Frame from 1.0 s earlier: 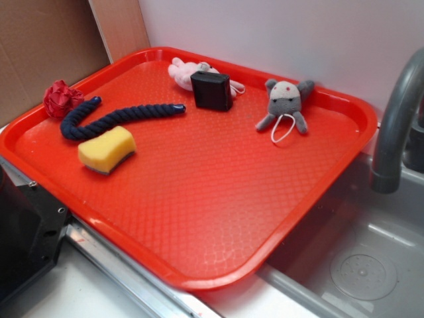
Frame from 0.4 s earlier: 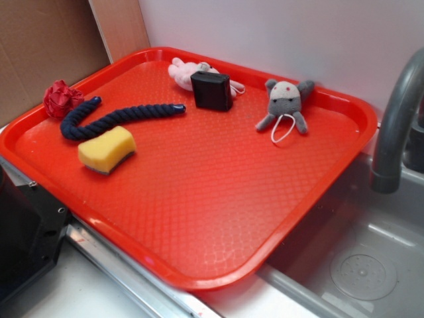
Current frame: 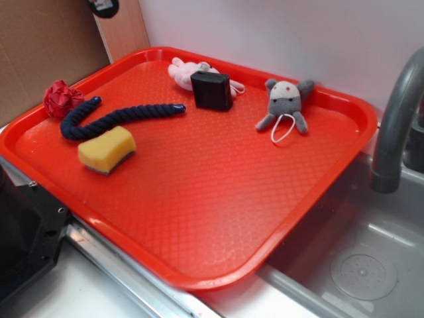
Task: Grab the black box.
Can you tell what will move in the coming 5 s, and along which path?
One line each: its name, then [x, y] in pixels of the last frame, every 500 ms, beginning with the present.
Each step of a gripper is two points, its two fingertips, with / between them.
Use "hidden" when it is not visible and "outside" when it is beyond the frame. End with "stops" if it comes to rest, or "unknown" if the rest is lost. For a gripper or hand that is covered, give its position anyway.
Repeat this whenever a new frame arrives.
black box: [211, 91] [211, 91] [211, 91] [211, 91] [211, 91] [223, 89] [256, 127] [257, 133] [257, 133] [256, 132] [253, 132]
pink plush bunny: [200, 76] [200, 76] [200, 76] [200, 76] [200, 76] [212, 77] [252, 100] [255, 103] stops
gray plush animal: [285, 105] [285, 105] [285, 105] [285, 105] [285, 105] [286, 105] [309, 118] [314, 120] stops
robot's right gripper: outside outside [177, 37]/[173, 61] [196, 50]/[190, 76] [197, 50]/[191, 76] [249, 74]/[237, 92] [276, 94]/[267, 103] [279, 79]/[266, 93] [249, 54]/[254, 89] [267, 99]/[309, 119] [263, 117]/[317, 122]

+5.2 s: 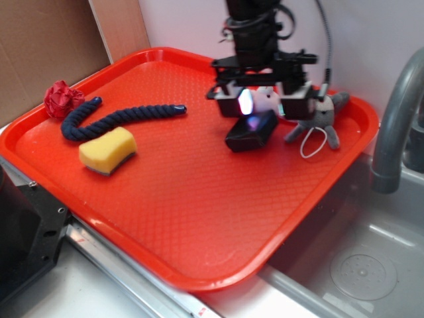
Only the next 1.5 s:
black box: [252, 131] [227, 127] [235, 123] [235, 123]
robot's right gripper: [250, 123]/[303, 125] [220, 117]/[270, 121] [238, 119]/[285, 131] [243, 123]/[273, 132]

